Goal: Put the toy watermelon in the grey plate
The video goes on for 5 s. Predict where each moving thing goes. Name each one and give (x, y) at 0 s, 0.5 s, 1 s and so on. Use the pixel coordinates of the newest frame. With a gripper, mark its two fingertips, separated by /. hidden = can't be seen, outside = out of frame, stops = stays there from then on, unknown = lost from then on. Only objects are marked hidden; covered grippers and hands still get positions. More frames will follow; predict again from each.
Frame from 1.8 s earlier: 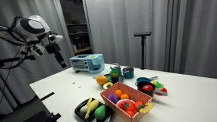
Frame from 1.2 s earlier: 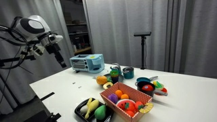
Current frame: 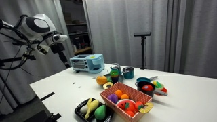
gripper: (69, 67)/(68, 67) (78, 66)/(79, 66) (82, 67)/(83, 66) (82, 67)/(83, 66) (87, 66)/(88, 65) (99, 70)/(100, 67) (112, 77)/(112, 75) (117, 94)/(119, 90) (117, 102)/(118, 99) (124, 101)/(123, 98) (126, 101)/(124, 96)

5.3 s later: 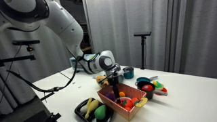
toy watermelon slice: (124, 102) (128, 101) (138, 97) (129, 86) (112, 72) (106, 66) (102, 66) (102, 67) (103, 65) (105, 65) (108, 70)
red checkered basket: (122, 100) (124, 100) (127, 102) (129, 102) stops
pinkish red plush strawberry: (136, 102) (138, 99) (153, 96) (175, 102) (188, 107) (186, 104) stops
red plush strawberry: (127, 104) (131, 102) (138, 104) (142, 105) stops
small red toy fruit: (127, 110) (130, 109) (134, 111) stops
purple plush fruit: (110, 97) (113, 97) (115, 98) stops
toy orange: (115, 93) (119, 93) (120, 94) stops
toy orange: (121, 96) (125, 95) (127, 97) stops
gripper: (120, 103)/(118, 99) (124, 100)/(123, 98) (138, 98)/(138, 98) (124, 81)/(124, 81) (111, 67)/(111, 67) (102, 61)/(102, 61) (101, 62)/(100, 62) (101, 65)/(101, 65) (102, 61)/(102, 61) (103, 62)/(103, 62) (105, 62)/(105, 62)

